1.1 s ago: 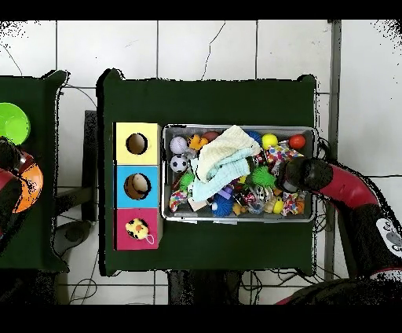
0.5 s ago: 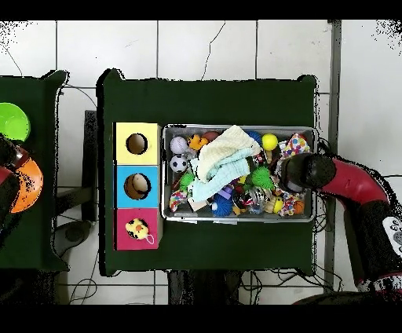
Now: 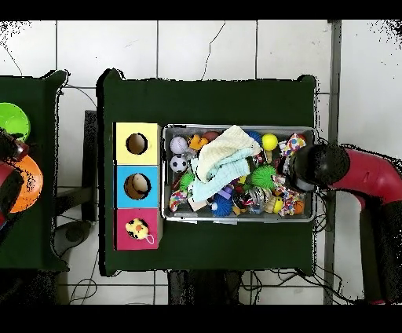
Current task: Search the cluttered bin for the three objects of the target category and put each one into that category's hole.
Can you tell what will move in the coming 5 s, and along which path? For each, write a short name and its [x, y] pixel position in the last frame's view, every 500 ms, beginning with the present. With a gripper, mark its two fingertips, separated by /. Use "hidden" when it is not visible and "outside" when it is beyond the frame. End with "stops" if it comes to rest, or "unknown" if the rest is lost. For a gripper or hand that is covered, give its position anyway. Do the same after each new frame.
cream towel: [225, 150] [225, 150] [225, 150] [226, 150] [229, 150] [236, 151] [245, 151] [277, 152] [296, 158] [291, 158] [290, 158]
light blue towel: [220, 175] [220, 175] [220, 175] [220, 174] [220, 173] [227, 172] [238, 173] [286, 179] [306, 187] stops
purple spiky ball: hidden hidden hidden hidden hidden hidden hidden [269, 178] [283, 187] stops
purple toy brick: [226, 190] [226, 190] [226, 190] [226, 191] [226, 192] [230, 191] [233, 190] [236, 188] stops
left gripper: [23, 150]/[14, 161] [24, 148]/[14, 159] [21, 147]/[12, 158] [16, 145]/[7, 156] [9, 141]/[1, 152] [4, 144]/[0, 153] outside outside outside outside outside
right gripper: [287, 159]/[284, 175] [276, 156]/[273, 174] [236, 158]/[234, 176] [215, 161]/[213, 177] [215, 167]/[214, 177] [223, 168]/[222, 174] [240, 166]/[240, 172] [298, 168]/[297, 174] [321, 172]/[320, 179] [315, 168]/[313, 183] [310, 165]/[308, 182]

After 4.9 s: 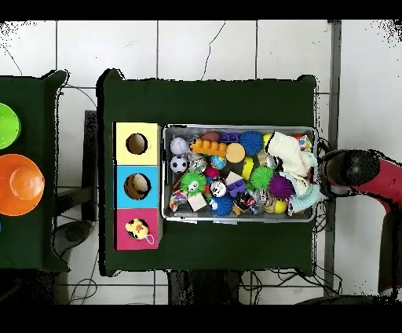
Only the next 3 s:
cream towel: [291, 158] [284, 158] [281, 159] [282, 160] [282, 159] [281, 155] [281, 155]
light blue towel: [304, 187] [302, 186] [303, 185] [303, 185] [302, 182] [308, 176] [311, 177]
orange bowl: [14, 185] [14, 185] [9, 182] [3, 180] [1, 180] [2, 180] [16, 187]
right gripper: [315, 166]/[313, 183] [290, 161]/[289, 178] [262, 157]/[261, 175] [245, 160]/[244, 177] [237, 168]/[235, 185] [227, 177]/[223, 193] [215, 186]/[212, 201]

